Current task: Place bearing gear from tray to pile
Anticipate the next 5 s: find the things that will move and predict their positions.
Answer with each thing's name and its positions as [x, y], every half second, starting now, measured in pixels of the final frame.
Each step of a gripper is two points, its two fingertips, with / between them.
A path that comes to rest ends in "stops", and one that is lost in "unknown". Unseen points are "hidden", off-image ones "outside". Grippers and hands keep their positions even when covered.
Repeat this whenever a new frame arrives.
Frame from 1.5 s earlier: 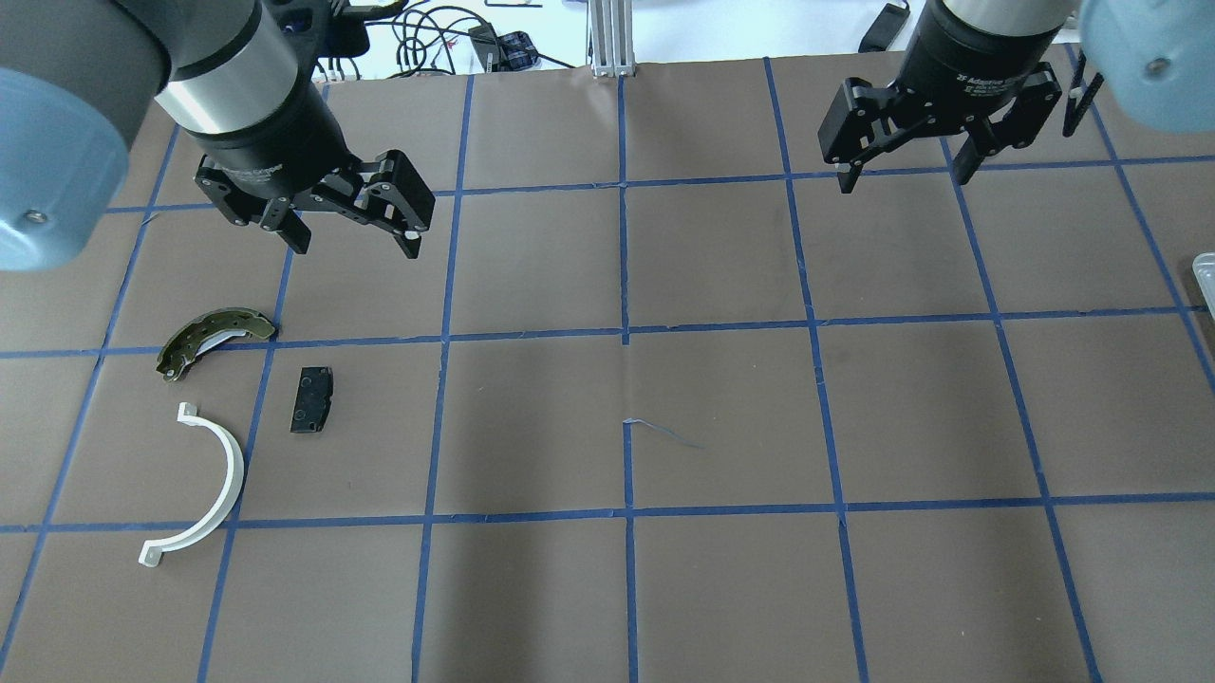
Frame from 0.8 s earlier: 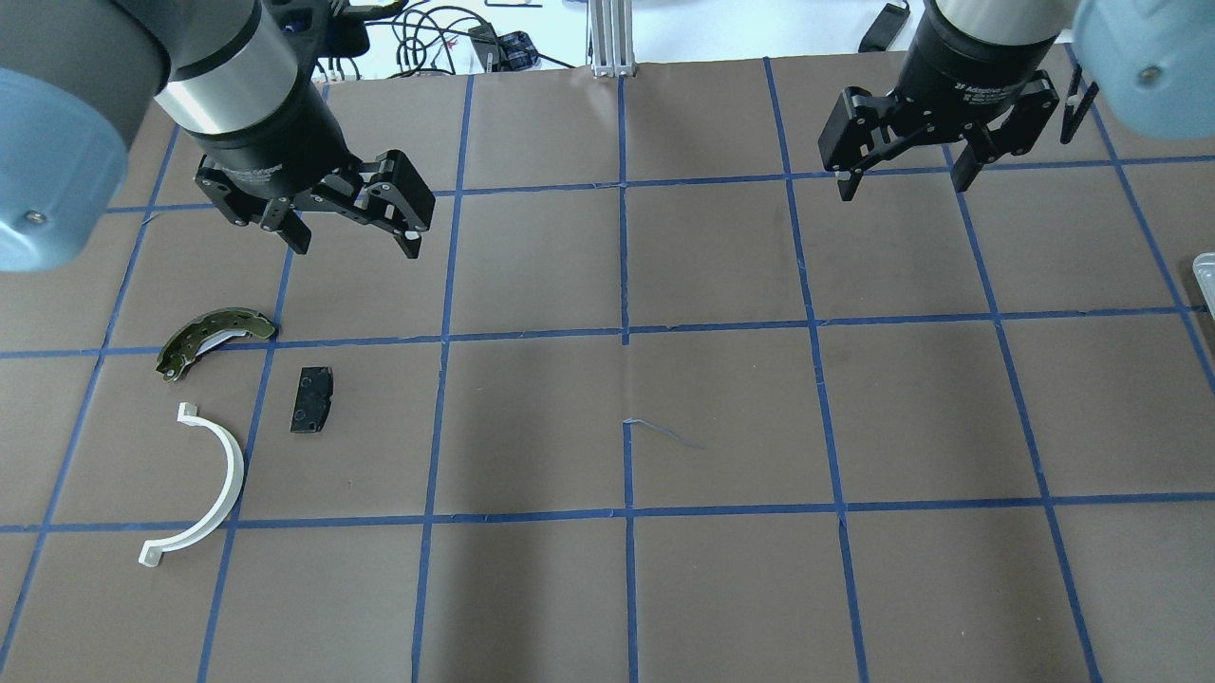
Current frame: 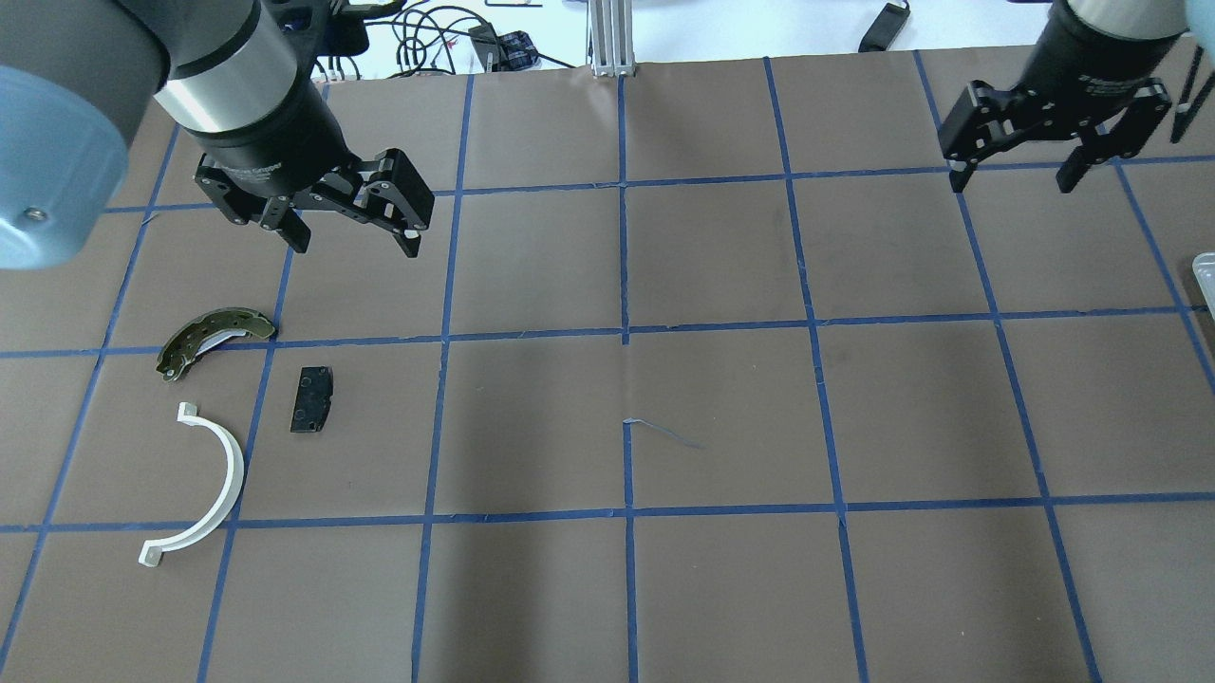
robot's right gripper: [963, 187]/[1063, 187] [1150, 203]/outside outside outside outside outside outside outside outside outside [1060, 215]/[1080, 213]

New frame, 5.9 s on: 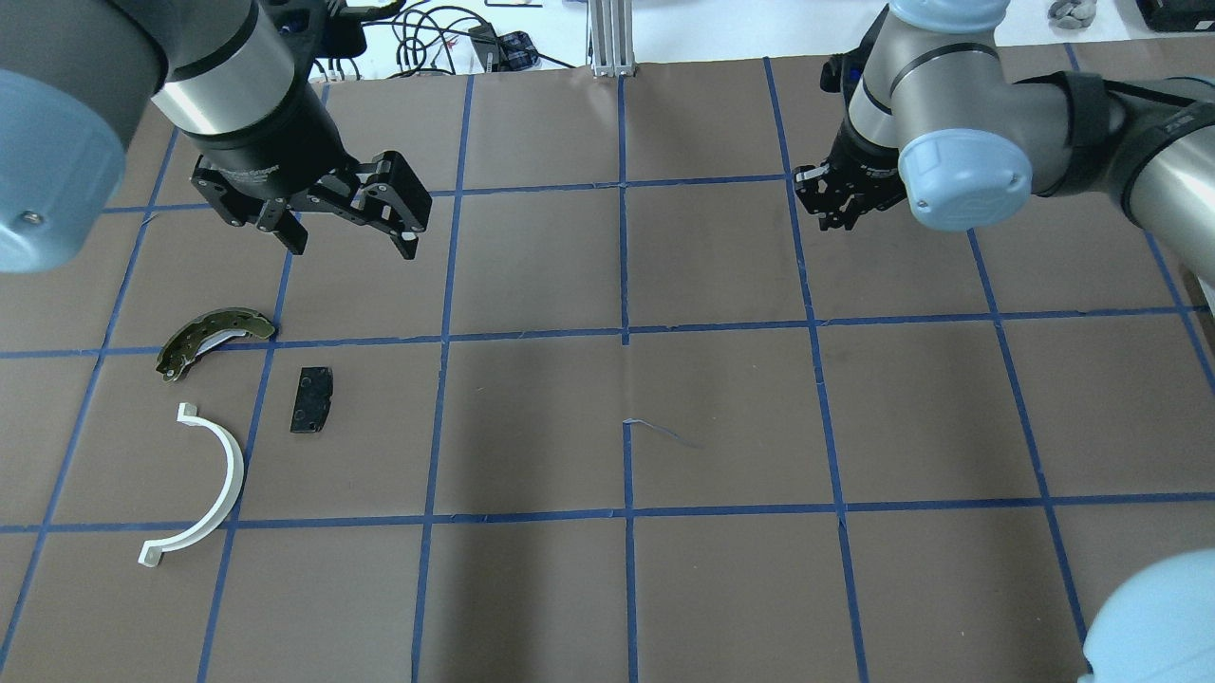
small black bearing gear: [835, 224] [758, 252] [675, 288] [622, 326] [615, 336] stops
robot's left gripper: [309, 246]/[410, 250] [309, 246]/[410, 249] [309, 245]/[410, 249] [309, 246]/[409, 249] [310, 246]/[411, 250] [328, 249]/[425, 251] [441, 243]/[522, 244] [538, 261]/[610, 262] [570, 295]/[637, 297] [576, 321]/[640, 321] [589, 325]/[637, 325]
robot's right gripper: [818, 226]/[838, 226] [746, 253]/[765, 253] [664, 289]/[682, 290] [620, 323]/[639, 323] [604, 323]/[651, 321] [688, 241]/[759, 242] [854, 215]/[933, 208] [1009, 212]/[1089, 209] [1122, 243]/[1199, 236] [1202, 268]/outside outside

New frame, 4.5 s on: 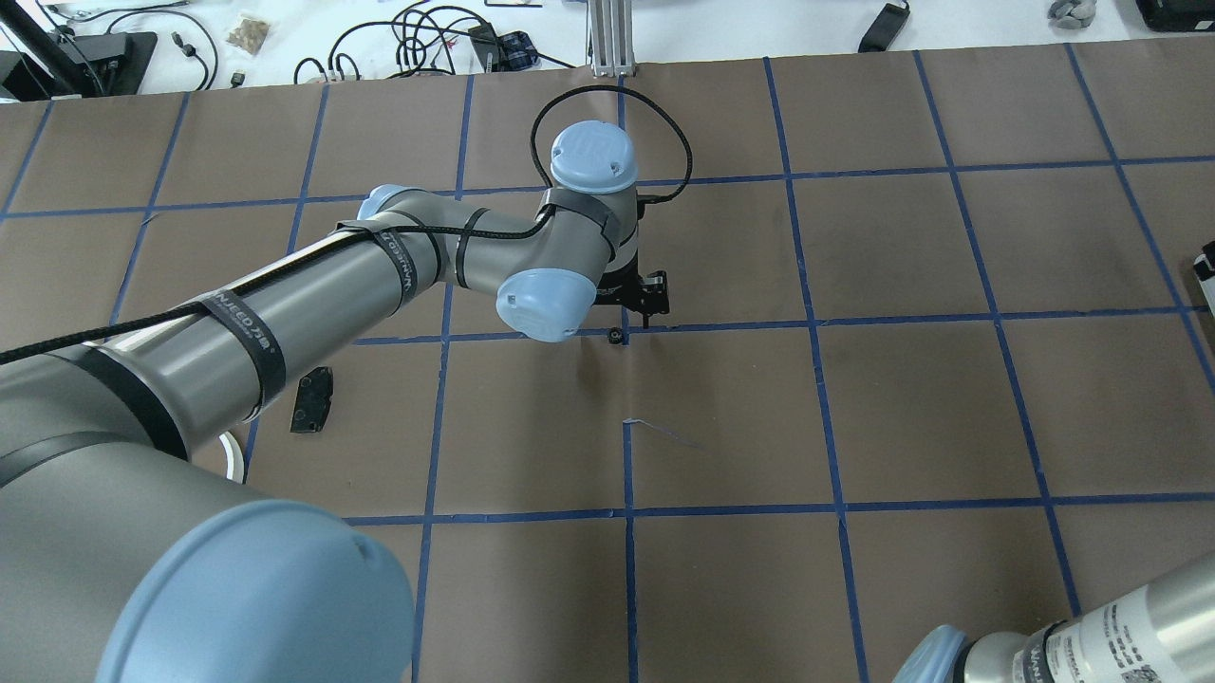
small black bearing gear: [615, 336] [615, 336] [589, 320] [547, 295] [453, 286] [322, 320] [259, 370] [259, 388] stops
small black bearing gear: hidden hidden hidden hidden hidden hidden hidden [1154, 212] [1020, 200] [871, 215] [765, 253]
robot's left gripper: [576, 321]/[640, 321] [590, 325]/[636, 325] [607, 322]/[620, 322] [584, 289]/[598, 289] [452, 268]/[466, 269] [314, 309]/[328, 311] [251, 364]/[263, 366] [250, 374]/[270, 378] [246, 312]/[307, 319] [314, 186]/[398, 194] [320, 201]/[412, 212]
robot's right gripper: [1204, 270]/outside outside outside outside outside outside outside outside [1009, 192]/[1029, 191] [834, 216]/[853, 217] [741, 259]/[759, 261]

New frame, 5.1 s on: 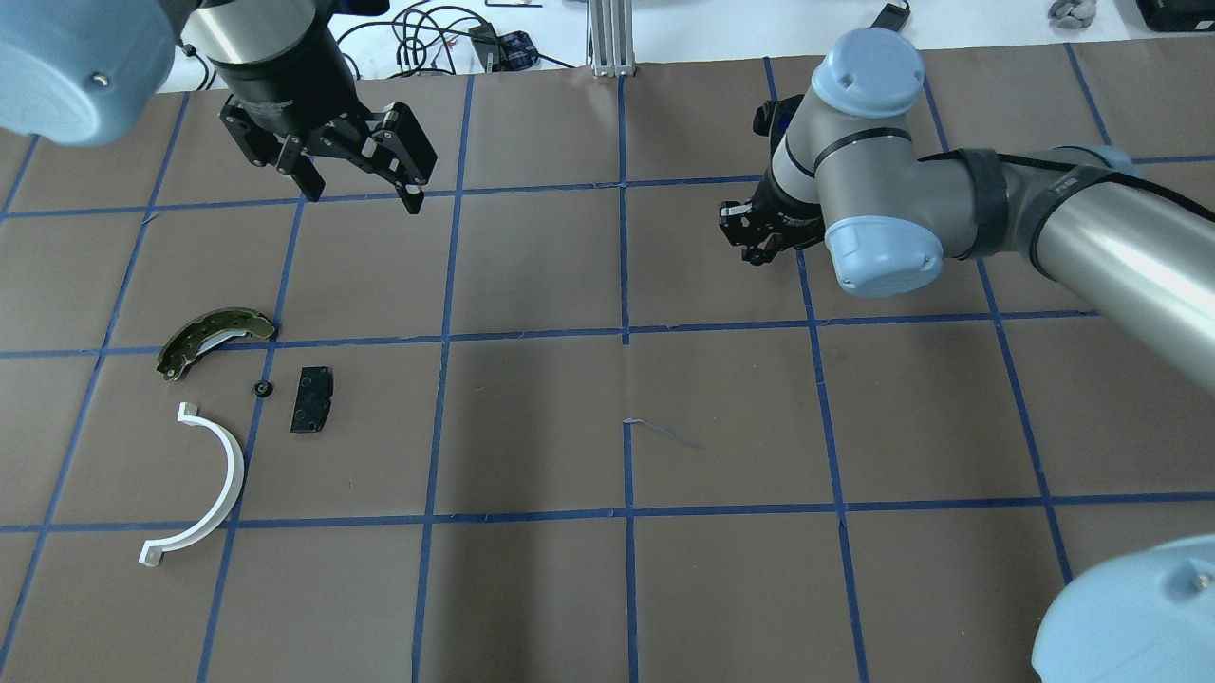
small black bearing gear: [754, 258] [719, 296] [686, 319] stops
robot's left gripper: [318, 206]/[410, 217] [296, 215]/[392, 225] [292, 215]/[389, 226] [290, 215]/[387, 226] [295, 215]/[390, 226] [297, 217]/[392, 228] [298, 217]/[393, 227] [328, 212]/[421, 216] [423, 203]/[509, 204] [530, 216]/[605, 216] [600, 240]/[668, 239]
robot's right gripper: [734, 264]/[752, 266] [710, 295]/[729, 297] [705, 276]/[763, 281] [776, 215]/[847, 217] [888, 166]/[974, 160] [883, 144]/[978, 132] [870, 143]/[970, 128] [873, 125]/[976, 110] stops

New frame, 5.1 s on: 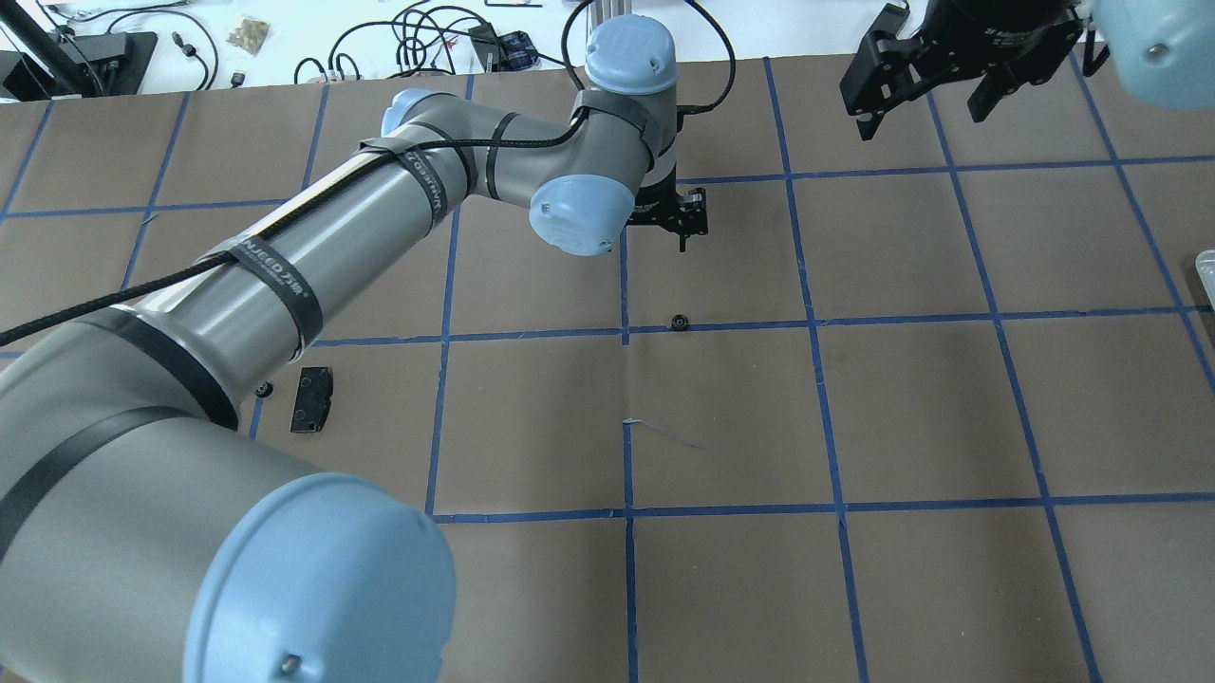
small black bearing gear: [680, 323] [680, 323] [680, 323] [677, 316] [654, 290] [568, 258] [457, 272] [323, 326] [266, 383] [271, 404] [273, 408]
robot's left gripper: [607, 243]/[674, 243] [633, 291]/[697, 295] [645, 324]/[707, 330] [667, 326]/[688, 327] [651, 293]/[668, 294] [570, 260]/[588, 261] [451, 254]/[468, 257] [312, 318]/[328, 323] [256, 388]/[270, 394] [254, 400]/[278, 411] [222, 342]/[279, 362]

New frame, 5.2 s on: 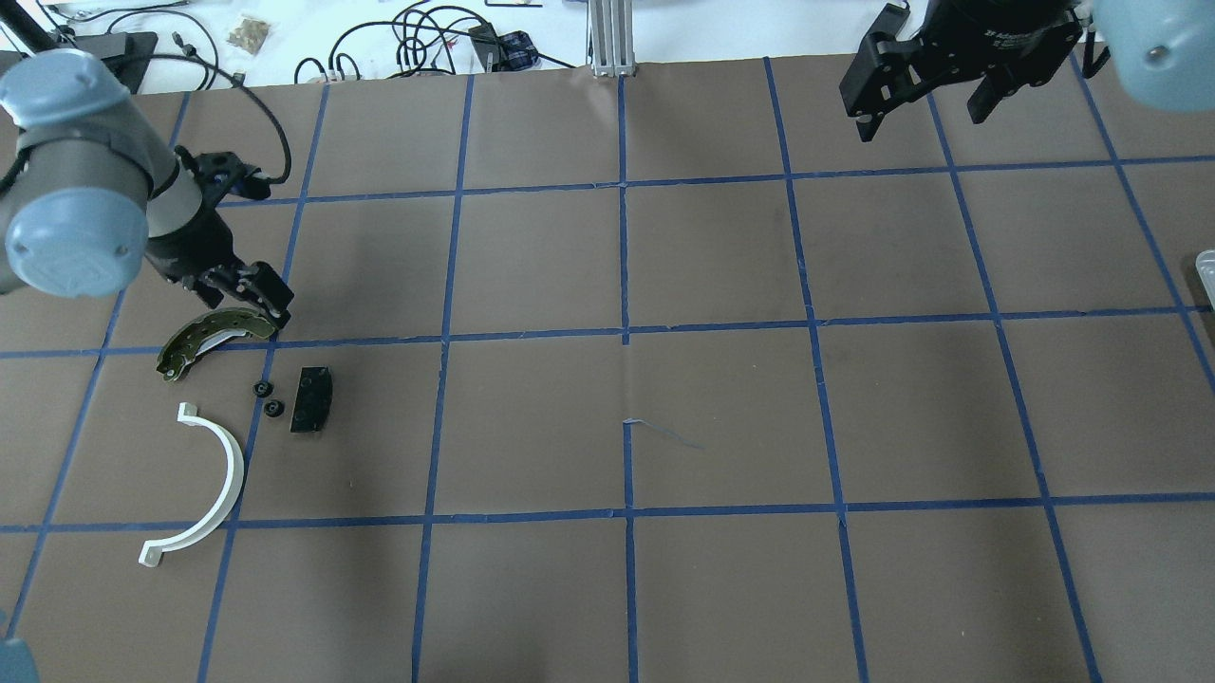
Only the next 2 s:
robot's left gripper: [221, 289]/[286, 306] [287, 199]/[374, 203] [311, 186]/[404, 189] [329, 198]/[421, 197] [324, 201]/[416, 200]

